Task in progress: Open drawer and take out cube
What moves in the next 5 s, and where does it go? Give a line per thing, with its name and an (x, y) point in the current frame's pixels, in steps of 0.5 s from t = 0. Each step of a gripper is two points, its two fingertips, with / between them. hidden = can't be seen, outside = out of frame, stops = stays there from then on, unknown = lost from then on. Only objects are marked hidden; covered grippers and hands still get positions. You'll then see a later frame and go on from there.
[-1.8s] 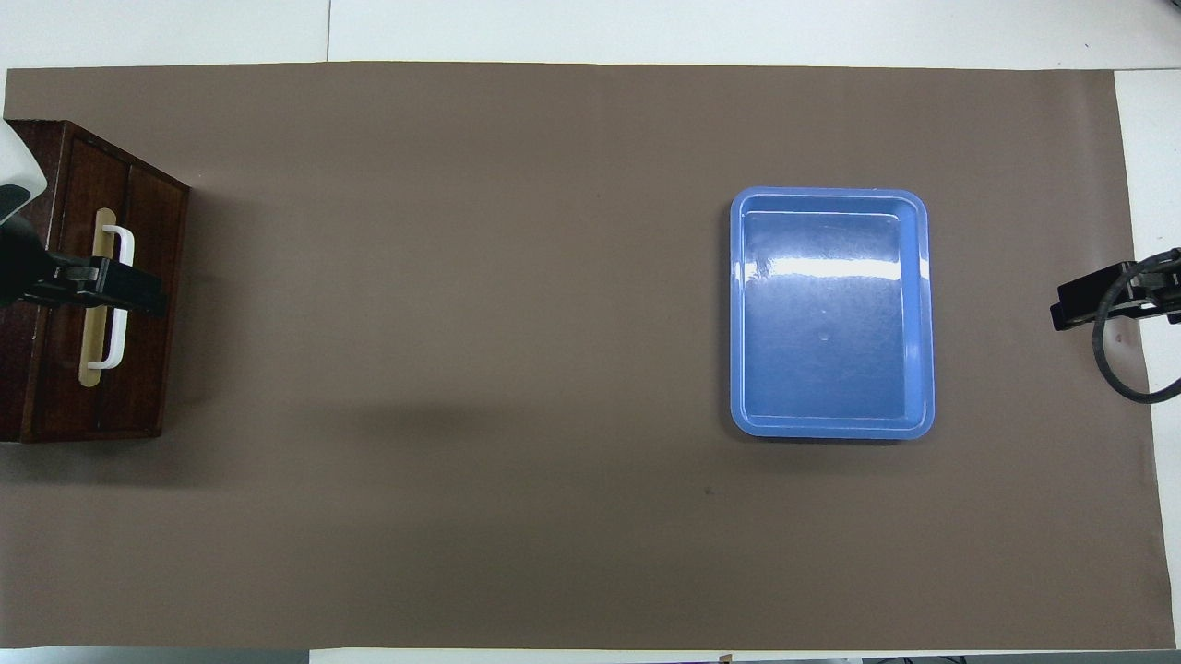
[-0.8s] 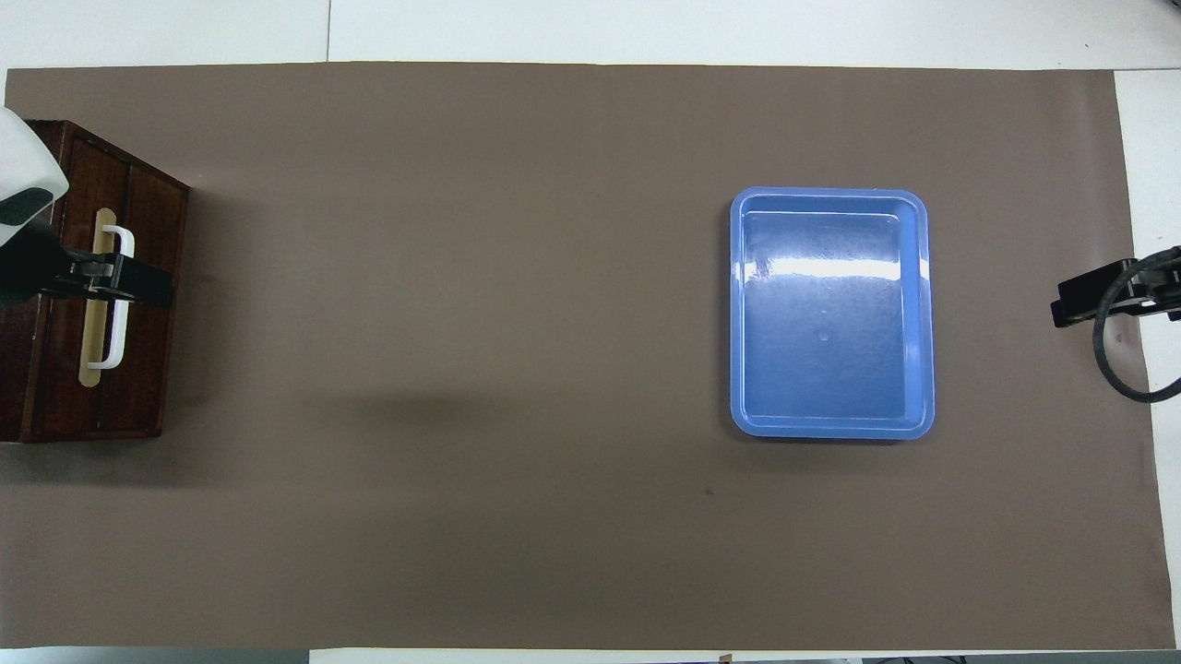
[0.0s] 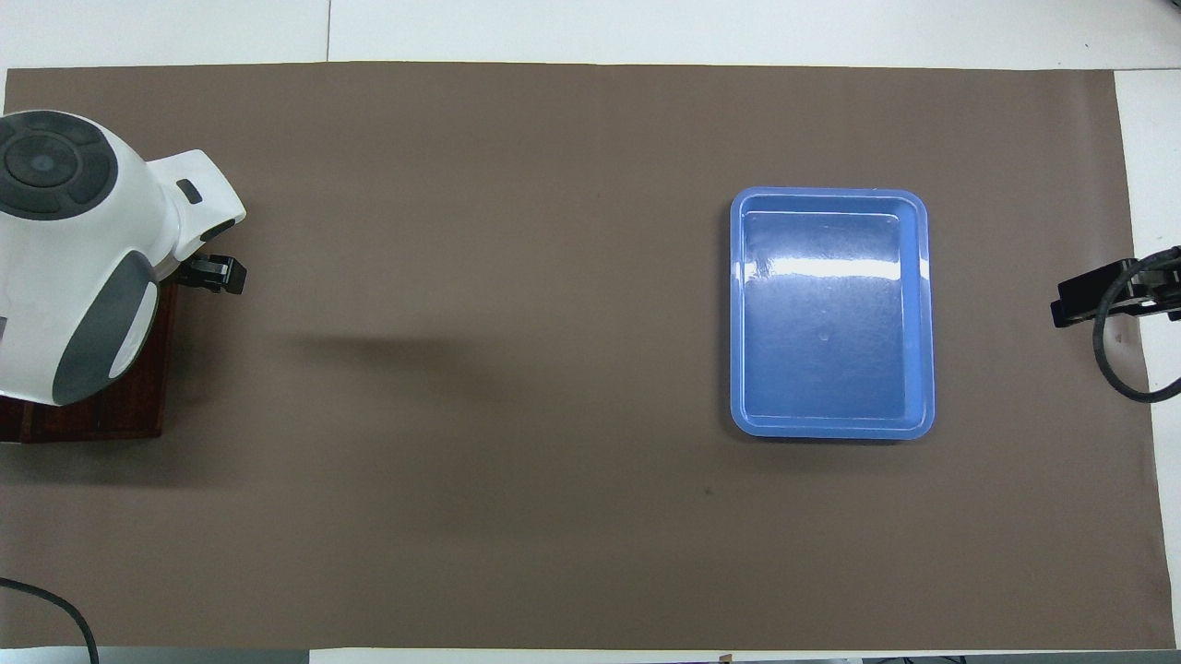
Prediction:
wooden drawer with white handle: (41, 290) (41, 290) (41, 290) (41, 290) (41, 290) (52, 290) (80, 290) (119, 291) (137, 291) stops
robot's left gripper: (212, 279)/(120, 260) (180, 264)/(89, 243) (179, 272)/(93, 251) (186, 276)/(101, 255) (196, 286)/(114, 264) (221, 285)/(141, 266) (259, 287)/(179, 271) (313, 295)/(235, 282) (319, 298)/(241, 285) (308, 291)/(225, 274) (218, 262)/(116, 266)
robot's right gripper: (1171, 307)/(1063, 313) (1166, 311)/(1061, 316) (1111, 327)/(1016, 315) (1051, 362)/(969, 320) (985, 370)/(921, 306) (963, 371)/(906, 300) stops

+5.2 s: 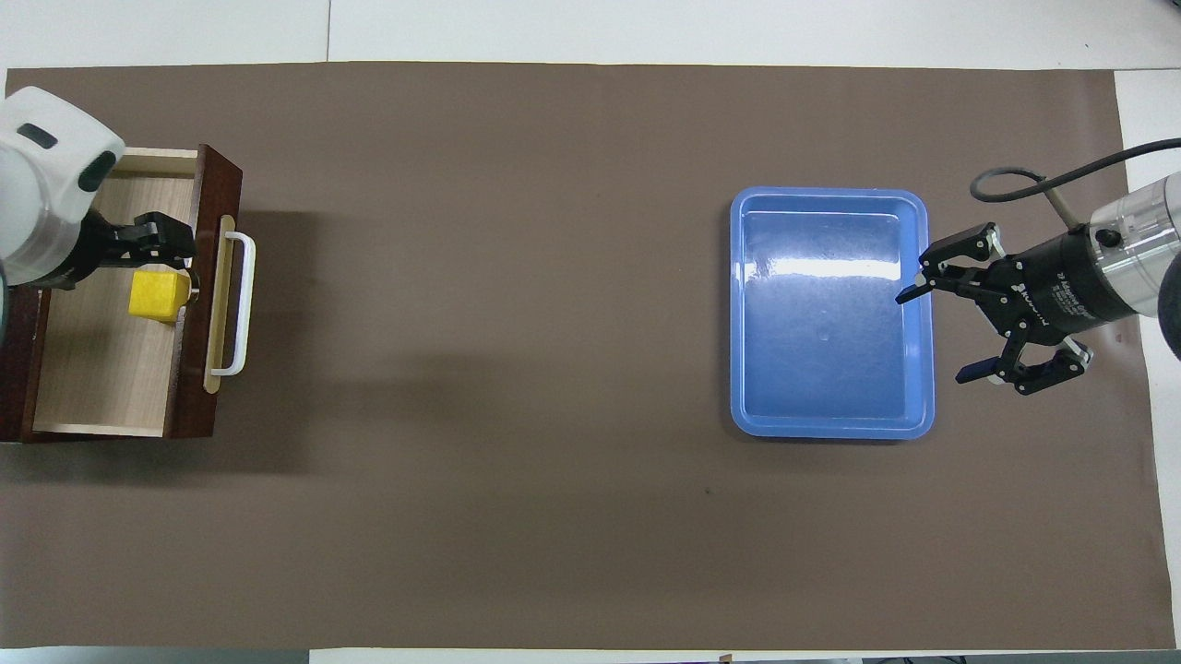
yellow cube: (159, 295) (159, 295) (159, 295) (159, 295) (159, 295) (159, 295) (159, 295) (159, 295) (139, 281) (201, 262) (348, 276)
robot's left gripper: (172, 257)/(69, 276) (119, 229)/(64, 300) (124, 238)/(99, 316) (132, 247)/(112, 322) (134, 248)/(120, 324) (143, 253)/(133, 327) (148, 262)/(140, 326) (149, 273)/(145, 316) (134, 258)/(130, 302) (160, 235)/(156, 285) (331, 255)/(337, 305)
robot's right gripper: (958, 370)/(902, 298) (954, 372)/(899, 301) (943, 371)/(890, 300) (891, 369)/(845, 296) (837, 360)/(799, 284) (770, 346)/(744, 266) (748, 337)/(731, 255) (723, 334)/(711, 253) (705, 337)/(695, 257) (694, 341)/(684, 261) (687, 341)/(678, 261)

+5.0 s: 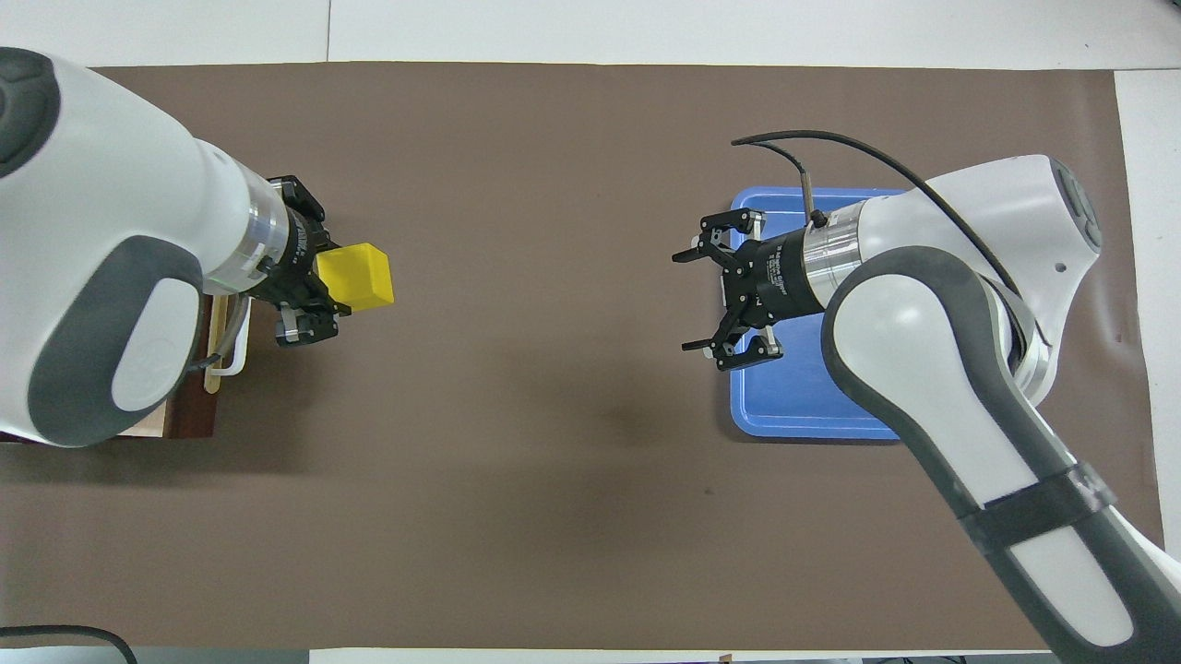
yellow cube: (354, 277) (442, 299) (458, 304) (458, 306) stops
robot's left gripper: (335, 256)/(341, 306) (423, 281)/(431, 327) (433, 284)/(438, 330) (433, 284)/(437, 330) stops
robot's right gripper: (686, 342)/(676, 261) (623, 348)/(610, 271) (560, 324)/(550, 250) (526, 350)/(512, 276) (525, 341)/(521, 261) (499, 369)/(495, 289) (486, 365)/(483, 284) (477, 368)/(475, 287) (480, 384)/(476, 304) (478, 378)/(476, 298) (474, 359)/(473, 279)

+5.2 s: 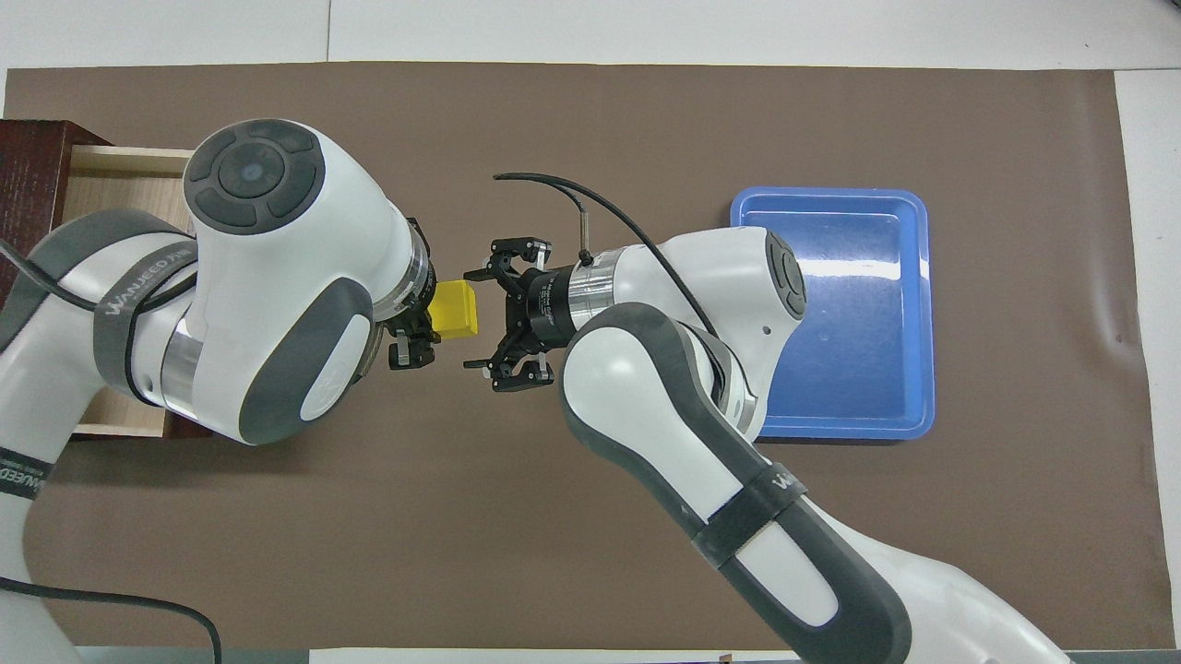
wooden drawer with white handle: (137, 291) (137, 291) (137, 291) (137, 291) (137, 291) (137, 291) (137, 291) (137, 291) (137, 291) (126, 291) (93, 291)
yellow cube: (450, 310) (452, 310) (452, 314) (454, 315) (454, 313) (451, 312) (498, 285) (618, 245) (728, 249) (779, 293) (800, 330)
robot's left gripper: (427, 287)/(429, 333) (427, 287)/(430, 333) (428, 292)/(430, 338) (428, 291)/(430, 337) (428, 290)/(430, 336) (424, 268)/(427, 346) (419, 260)/(422, 342) (359, 250)/(343, 336) (252, 245)/(237, 328) (232, 274)/(218, 348) (157, 268)/(136, 342)
robot's right gripper: (470, 360)/(469, 280) (466, 366)/(463, 286) (464, 345)/(463, 289) (464, 338)/(463, 291) (464, 337)/(463, 290) (460, 338)/(460, 290) (478, 324)/(478, 276) (650, 255)/(652, 211) (737, 270)/(736, 228) (784, 314)/(779, 272) (828, 356)/(824, 315)

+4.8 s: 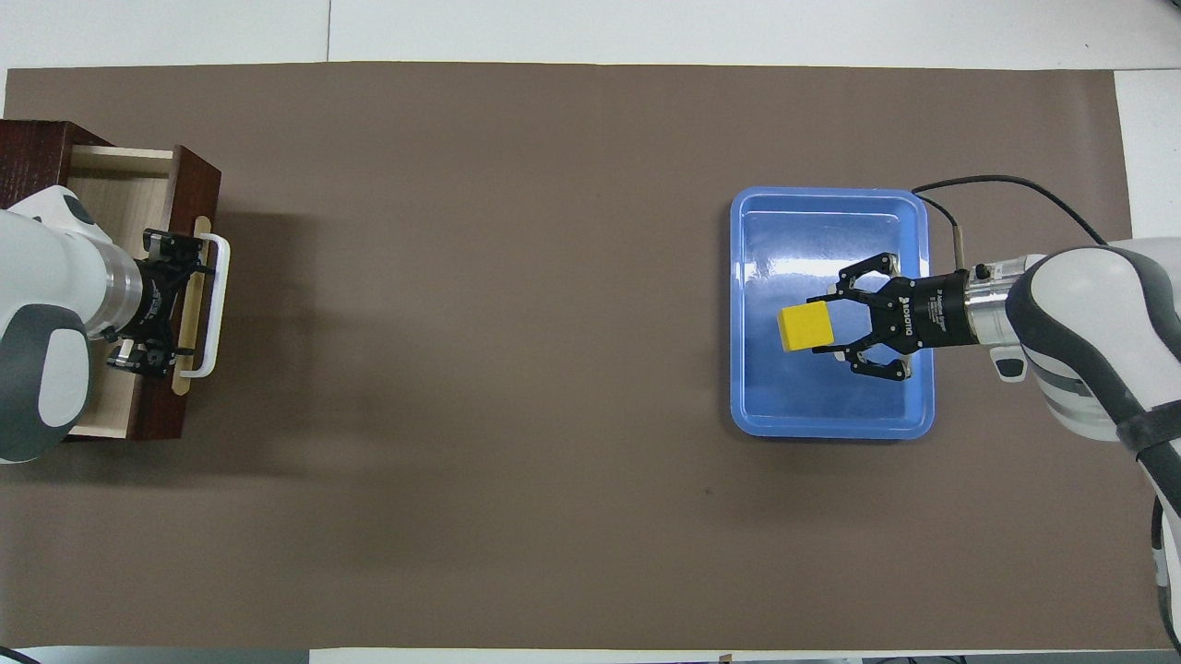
wooden drawer with white handle: (111, 291) (62, 290) (41, 290) stops
yellow cube: (805, 326) (791, 337) (783, 350) (782, 363) stops
robot's left gripper: (198, 270)/(179, 343) (98, 268)/(80, 343) (90, 258)/(68, 334) (126, 262)/(77, 339) (104, 267)/(18, 319) (112, 264)/(15, 295) (137, 288)/(36, 301) (134, 298)/(33, 309) (132, 312)/(29, 321) (148, 313)/(48, 319) (137, 305)/(33, 306)
robot's right gripper: (815, 346)/(809, 303) (803, 353)/(803, 313) (787, 367)/(788, 327) (786, 378)/(787, 340) (784, 386)/(784, 348) (788, 397)/(788, 344) (778, 380)/(781, 312) (857, 358)/(829, 279) (1022, 340)/(937, 309) (1129, 285)/(1030, 307) (1143, 309)/(1046, 330)

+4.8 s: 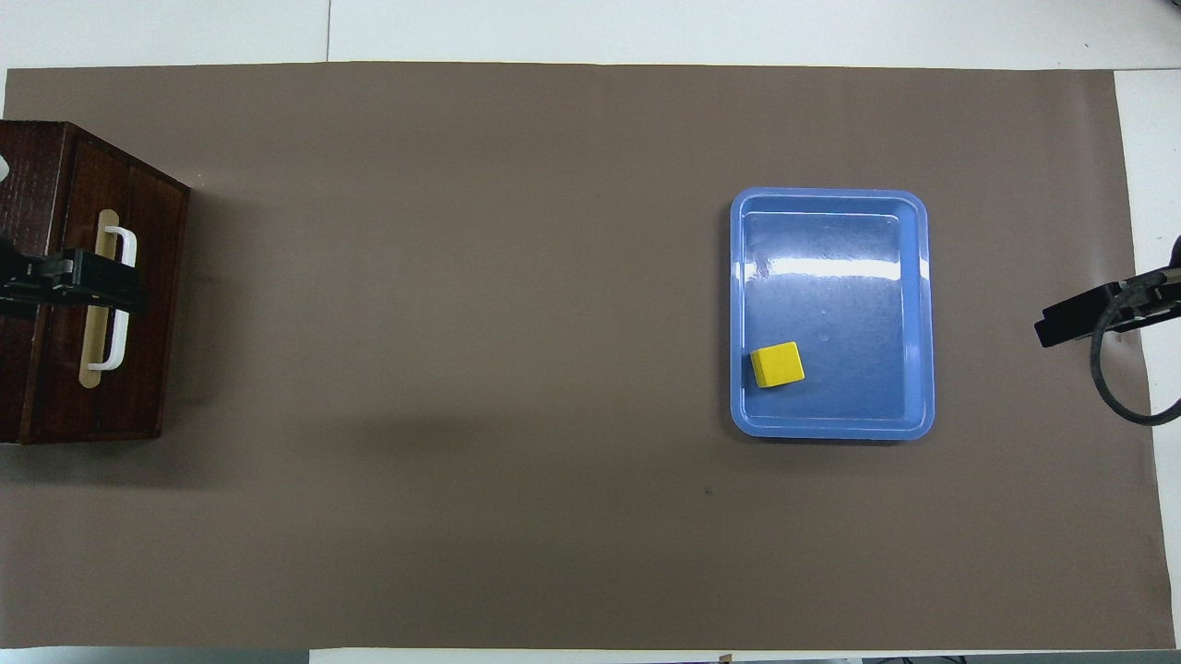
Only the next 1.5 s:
robot's right gripper: (1147, 311)/(1048, 333) (1139, 289)/(1042, 310) stops

